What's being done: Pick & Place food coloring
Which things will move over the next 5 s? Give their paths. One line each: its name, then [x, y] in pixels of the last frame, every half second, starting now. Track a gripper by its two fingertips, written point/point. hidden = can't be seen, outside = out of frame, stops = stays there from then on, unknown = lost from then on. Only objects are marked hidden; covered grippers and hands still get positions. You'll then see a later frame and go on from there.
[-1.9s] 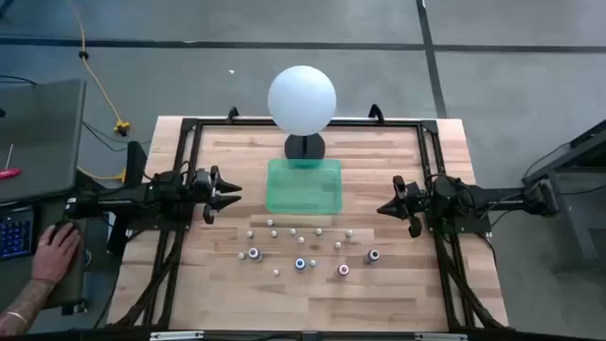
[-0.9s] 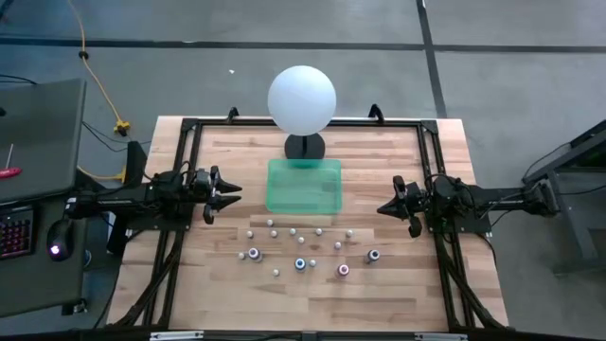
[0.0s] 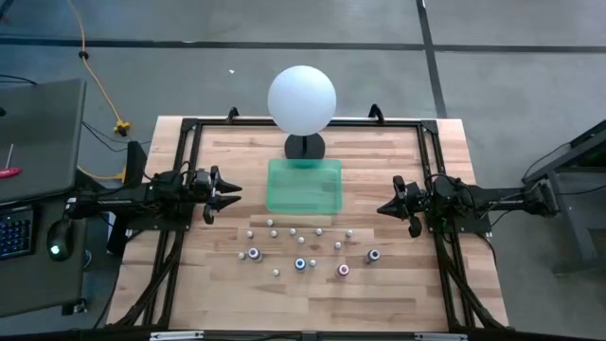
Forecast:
robot's right gripper: [377, 211]/[377, 211] [377, 211]/[377, 211] [377, 211]/[377, 211] [377, 211]/[377, 211] [378, 211]/[378, 211] [383, 203]/[383, 203] [390, 193]/[390, 193] [398, 207]/[398, 207] [389, 233]/[388, 227] [379, 244]/[382, 230] [374, 259]/[383, 249]

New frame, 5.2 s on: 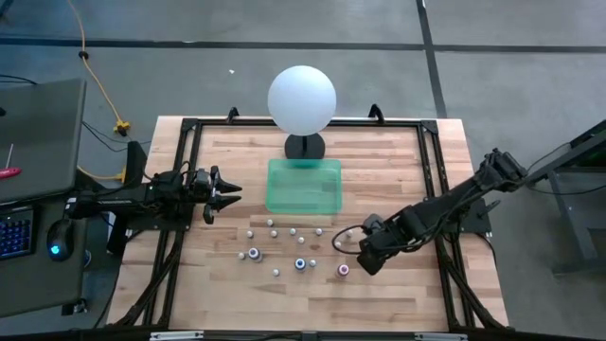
robot's right gripper: [372, 258]/[382, 248] [368, 258]/[379, 248] [369, 260]/[381, 251] [369, 259]/[380, 250] [369, 260]/[380, 251] [369, 262]/[380, 253] [368, 262]/[378, 254] [371, 259]/[377, 254] [374, 258]/[380, 252] [362, 220]/[368, 214] [344, 174]/[349, 169]

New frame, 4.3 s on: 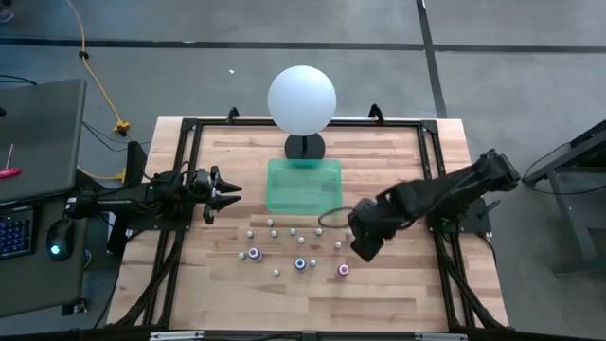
robot's right gripper: [370, 242]/[376, 236] [352, 185]/[358, 179] [332, 180]/[337, 174] [330, 182]/[335, 176] [330, 173]/[335, 168] [331, 173]/[337, 168] [333, 186]/[339, 180] [331, 197]/[336, 191] [334, 206]/[340, 200] stops

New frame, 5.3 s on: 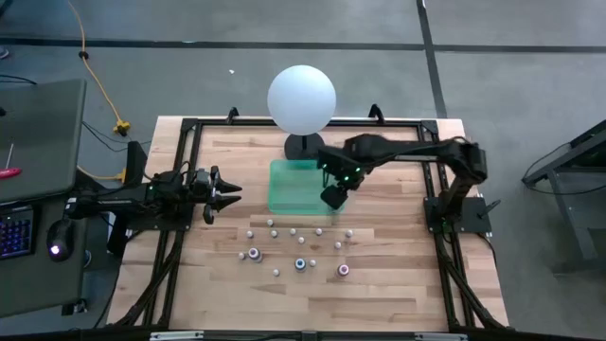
robot's right gripper: [337, 199]/[345, 190] [356, 190]/[359, 178] [378, 201]/[378, 188] [391, 232]/[385, 217] [398, 268]/[392, 252] [367, 278]/[366, 262] [344, 275]/[345, 260] [344, 276]/[345, 262] [343, 281]/[344, 267] stops

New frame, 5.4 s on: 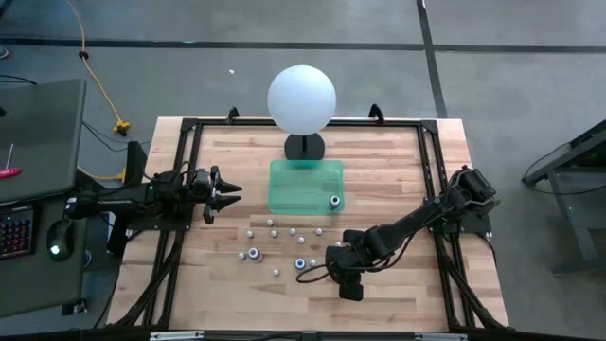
robot's right gripper: [342, 276]/[343, 268] [340, 275]/[341, 267] [337, 225]/[339, 216] [337, 174]/[340, 167] [331, 173]/[336, 168] [329, 176]/[334, 172] [328, 167]/[334, 164] [330, 169]/[337, 167] [331, 172]/[337, 169] [329, 179]/[336, 176] [332, 183]/[338, 181]

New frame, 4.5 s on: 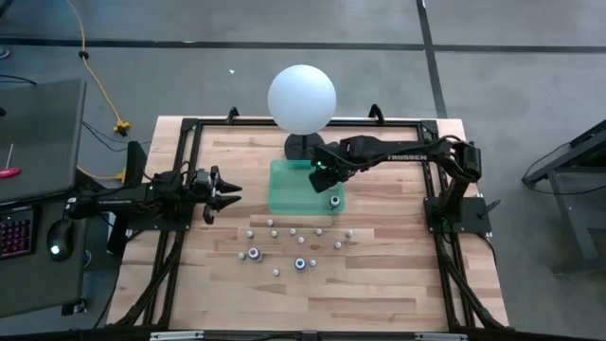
robot's right gripper: [329, 179]/[336, 176] [332, 183]/[338, 181] [329, 189]/[335, 186] [335, 188]/[341, 186] [336, 188]/[343, 186] [337, 191]/[343, 188] [336, 193]/[346, 189] [337, 179]/[348, 174] [331, 183]/[335, 172] [330, 244]/[328, 230] [317, 264]/[312, 250]

